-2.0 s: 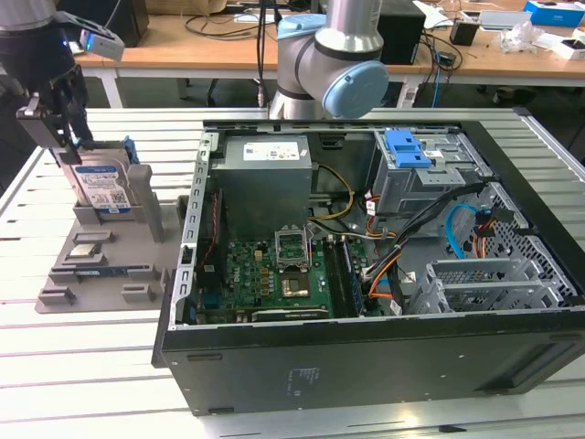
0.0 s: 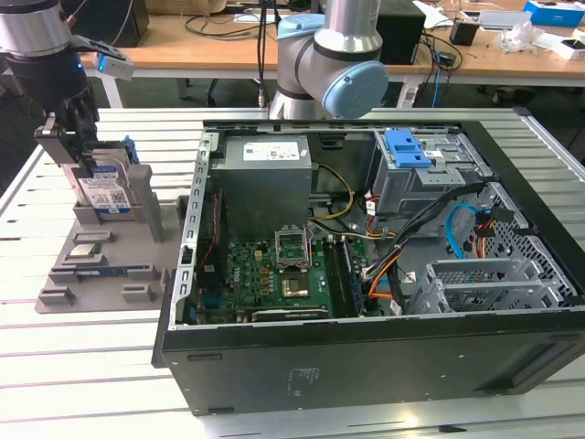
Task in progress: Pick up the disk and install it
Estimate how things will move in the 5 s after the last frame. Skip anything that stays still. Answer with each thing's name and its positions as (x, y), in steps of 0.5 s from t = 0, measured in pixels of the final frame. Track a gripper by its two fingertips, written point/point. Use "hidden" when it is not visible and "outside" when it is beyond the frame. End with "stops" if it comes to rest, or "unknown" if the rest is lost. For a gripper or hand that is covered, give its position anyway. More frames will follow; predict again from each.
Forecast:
hard drive in blue caddy: (103, 182) (104, 181) (105, 180) (105, 179) (105, 179) (103, 175) (101, 169) (99, 162) (96, 155) (94, 147) (92, 140)
black robot gripper: (84, 177)/(92, 160) (85, 176)/(92, 162) (86, 174)/(92, 163) (87, 174)/(91, 164) (87, 173)/(91, 163) (85, 170)/(90, 160) (83, 164)/(87, 154) (79, 155)/(84, 145) (77, 147)/(82, 137) (74, 139)/(80, 129) (71, 130)/(77, 121)

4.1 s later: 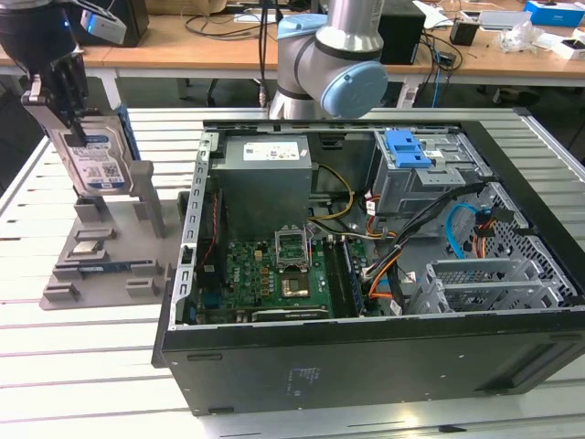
hard drive in blue caddy: (96, 154) (94, 146) (92, 138) (90, 129) (87, 121) (84, 110) (81, 100) (77, 90) (75, 80) (72, 69) (69, 57)
black robot gripper: (77, 146)/(82, 136) (74, 137)/(79, 128) (71, 129)/(76, 120) (68, 120)/(73, 111) (65, 111)/(70, 102) (61, 100)/(67, 91) (57, 89)/(63, 81) (53, 78)/(59, 70) (50, 68)/(56, 60) (46, 57)/(52, 50) (41, 44)/(48, 37)

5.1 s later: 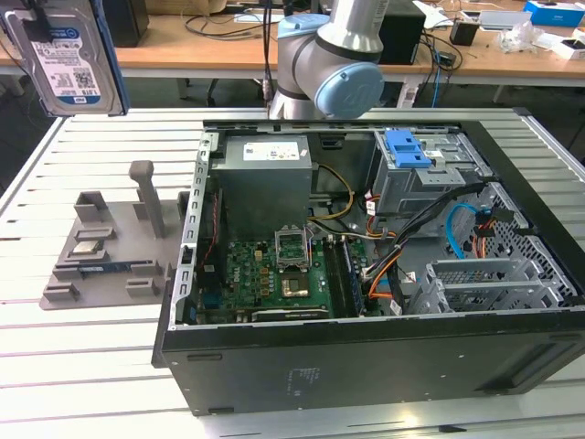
hard drive in blue caddy: (69, 55) (65, 44) (62, 31) (58, 16) (55, 4) (52, 0) (50, 0) (49, 0) (47, 0) (41, 0) (36, 0)
black robot gripper: (40, 41)/(48, 35) (36, 30)/(44, 23) (32, 15)/(39, 10) (29, 5)/(37, 1) outside outside outside outside outside outside outside

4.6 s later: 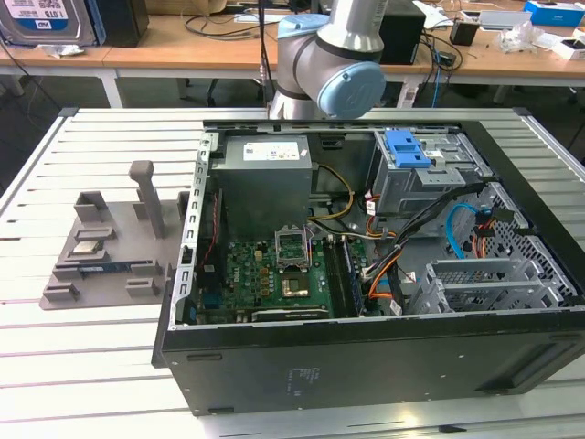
hard drive in blue caddy: (39, 0) (35, 0) (33, 0) (53, 2) (86, 5) (116, 11) (149, 18) (182, 29) (215, 40) (250, 51) (279, 61)
black robot gripper: outside outside outside outside outside outside outside outside (196, 20)/(198, 12) (234, 35)/(236, 26) (266, 47)/(266, 37)

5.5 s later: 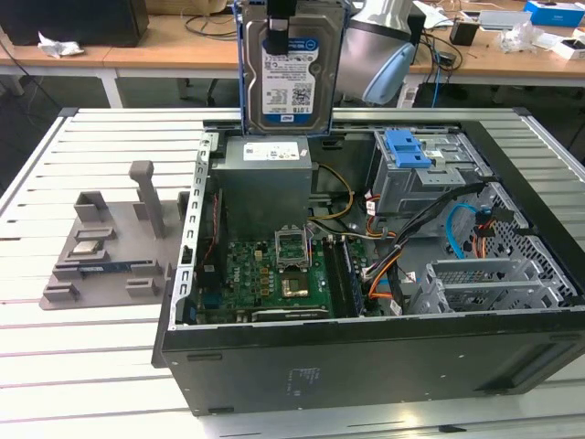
hard drive in blue caddy: (290, 67) (297, 81) (301, 92) (306, 106) (312, 120) (317, 137) (322, 153) (328, 169) (333, 183) (339, 202) (346, 220)
black robot gripper: (277, 54)/(277, 44) (284, 70)/(283, 59) (287, 81)/(286, 69) (292, 95)/(291, 83) (297, 110)/(295, 98) (302, 128)/(300, 114) (308, 145)/(305, 130) (313, 162)/(310, 147) (318, 177)/(315, 161) (324, 198)/(321, 181) (330, 218)/(327, 200)

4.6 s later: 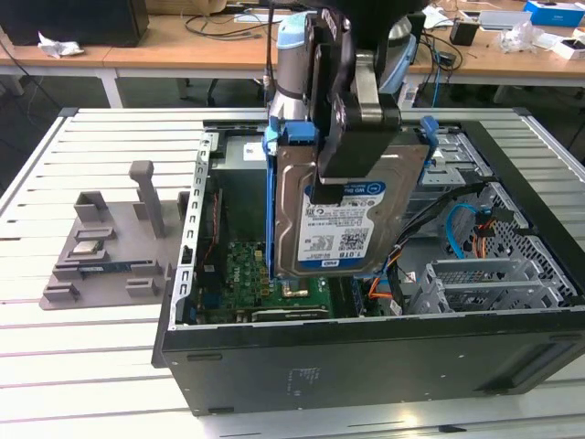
hard drive in blue caddy: (340, 207) (347, 224) (354, 244) (362, 262) (371, 258) (408, 252) (450, 247) (482, 242) (514, 236) (538, 221) (543, 208)
black robot gripper: (325, 203)/(323, 186) (332, 222)/(328, 204) (338, 244)/(334, 225) (344, 265)/(341, 244) (353, 261)/(349, 240) (393, 256)/(387, 235) (439, 250)/(431, 230) (480, 244)/(470, 224) (518, 237)/(506, 218) (546, 220)/(533, 202) (550, 206)/(538, 188)

